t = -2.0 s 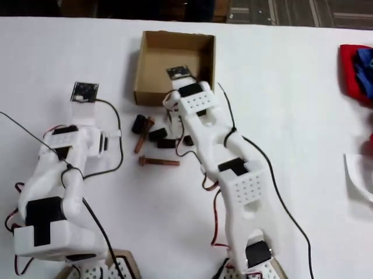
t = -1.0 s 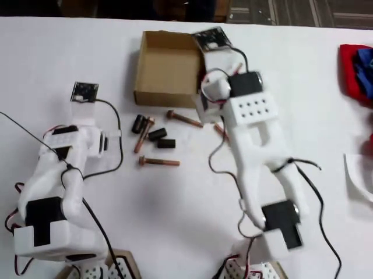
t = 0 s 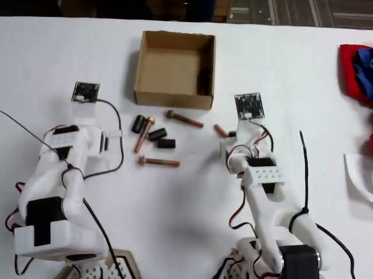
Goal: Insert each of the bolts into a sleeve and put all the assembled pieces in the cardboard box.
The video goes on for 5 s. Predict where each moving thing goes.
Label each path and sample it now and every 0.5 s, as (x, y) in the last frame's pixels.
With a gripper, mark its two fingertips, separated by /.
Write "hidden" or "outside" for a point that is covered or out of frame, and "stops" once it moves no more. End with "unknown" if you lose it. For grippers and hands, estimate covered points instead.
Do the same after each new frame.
left gripper: (88, 141)/(94, 141) (101, 143)/(107, 142) (114, 144)/(120, 142) (126, 146)/(131, 144) (130, 151)/(136, 148) (134, 156)/(140, 153) (137, 159)/(143, 156) (136, 162)/(143, 158) (141, 170)/(150, 166) (145, 168)/(155, 163) (137, 163)/(151, 157)

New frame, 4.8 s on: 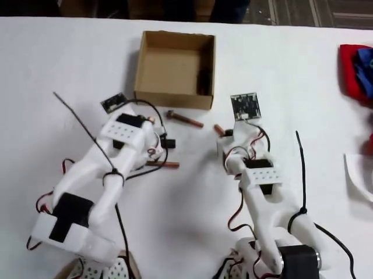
copper bolt: (159, 164) (160, 173) (160, 173) (160, 173) (159, 174) (157, 175) (156, 176) (138, 161) (136, 159) (141, 159) (145, 160)
left gripper: (136, 160)/(149, 153) (138, 168)/(154, 163) (140, 164)/(157, 159) (139, 168)/(154, 165) (142, 170)/(155, 168) (145, 172)/(157, 172) (149, 174)/(159, 175) (132, 154)/(141, 155) (130, 153)/(139, 154) (138, 153)/(147, 155) (142, 153)/(158, 156)

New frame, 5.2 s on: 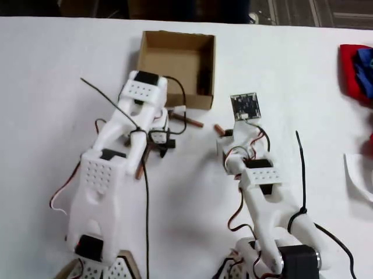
black sleeve: (230, 134) (230, 134) (230, 134) (230, 134) (230, 135) (224, 137) (213, 139) (182, 139) (163, 137) (155, 136) (154, 137)
copper bolt: (145, 160) (145, 160) (146, 161) (141, 138) (146, 148) (144, 136) (138, 109) (136, 102) hidden hidden hidden
left gripper: (142, 153)/(163, 157) (142, 153)/(157, 157) (143, 156)/(151, 157) (138, 131)/(146, 131) (143, 140)/(151, 141) (140, 129)/(149, 130) (132, 105)/(142, 107) (131, 100)/(140, 100) (133, 104)/(141, 102) stops
right gripper: (226, 136)/(235, 134) (226, 136)/(235, 134) (226, 136)/(235, 134) (226, 136)/(235, 134) (226, 137)/(235, 135) (219, 139)/(229, 136) (207, 142)/(217, 138) (177, 142)/(187, 136) (158, 139)/(167, 132) (151, 138)/(160, 131) (152, 139)/(160, 132)

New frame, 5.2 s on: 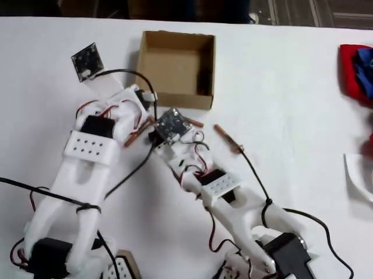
black sleeve: (154, 137) (154, 137) (158, 136) (164, 132) (178, 119) (188, 108) (197, 107) (200, 106) (201, 106) (203, 106) (205, 106)
copper bolt: hidden hidden hidden hidden (140, 88) (168, 69) (173, 68) (177, 68) hidden hidden (183, 73)
left gripper: (133, 105)/(141, 101) (132, 104)/(139, 99) (133, 103)/(141, 99) (135, 101)/(143, 96) (135, 87)/(143, 82) (163, 65)/(173, 62) (168, 65)/(179, 61) (172, 63)/(182, 61) (176, 64)/(186, 62) stops
right gripper: (152, 139)/(160, 132) (152, 139)/(160, 132) (154, 138)/(163, 131) (160, 134)/(168, 128) (173, 121)/(182, 115) (181, 108)/(191, 103) (190, 104)/(201, 100) (192, 101)/(203, 97) (193, 101)/(205, 97) (195, 101)/(207, 98) (197, 101)/(209, 97)

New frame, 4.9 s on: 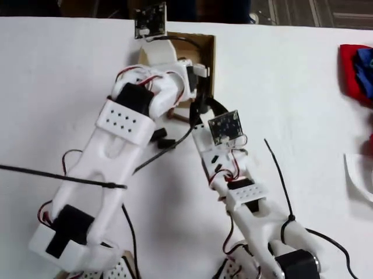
black sleeve: (203, 106) (206, 105) (200, 106) (195, 104) (193, 102) (192, 103) (192, 106) (194, 108) (197, 106) hidden hidden
copper bolt: (183, 73) hidden hidden hidden hidden hidden (191, 69) (193, 70) (195, 73) (201, 82) (204, 88)
left gripper: (178, 69)/(188, 67) (169, 60)/(179, 59) (168, 59)/(178, 58) (172, 60)/(181, 58) (174, 60)/(184, 59) (180, 62)/(190, 61) (185, 63)/(195, 63) (187, 63)/(197, 64) (190, 66)/(200, 67) (196, 75)/(206, 77) (199, 81)/(209, 82)
right gripper: (195, 102)/(207, 98) (199, 99)/(210, 96) (193, 101)/(204, 97) (189, 99)/(200, 96) (187, 98)/(198, 95) (185, 100)/(196, 96) (185, 102)/(196, 98) (187, 104)/(198, 100) (190, 103)/(201, 99) (195, 99)/(207, 95) (197, 96)/(209, 93)

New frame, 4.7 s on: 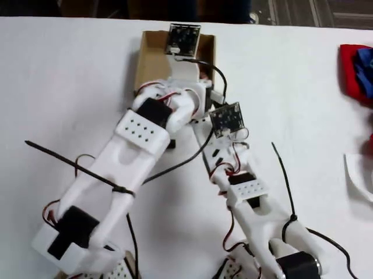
black sleeve: hidden hidden hidden hidden (203, 101) (205, 88) hidden hidden hidden hidden hidden
copper bolt: (204, 88) (204, 88) (204, 90) (204, 94) (203, 99) (205, 90) (205, 62) (200, 53) (197, 66) (195, 72) hidden
left gripper: (199, 81)/(209, 82) (199, 81)/(209, 82) (198, 81)/(225, 87) (184, 73)/(212, 75) (169, 65)/(198, 63) (119, 65)/(145, 57) (117, 78)/(139, 70) (119, 81)/(140, 73) stops
right gripper: (197, 96)/(209, 93) (197, 96)/(209, 93) (198, 96)/(210, 93) (198, 96)/(209, 93) (197, 96)/(209, 92) (199, 88)/(211, 86) (199, 63)/(210, 62) (195, 55)/(206, 54) (192, 67)/(203, 66) (191, 73)/(206, 72) (190, 77)/(205, 76)

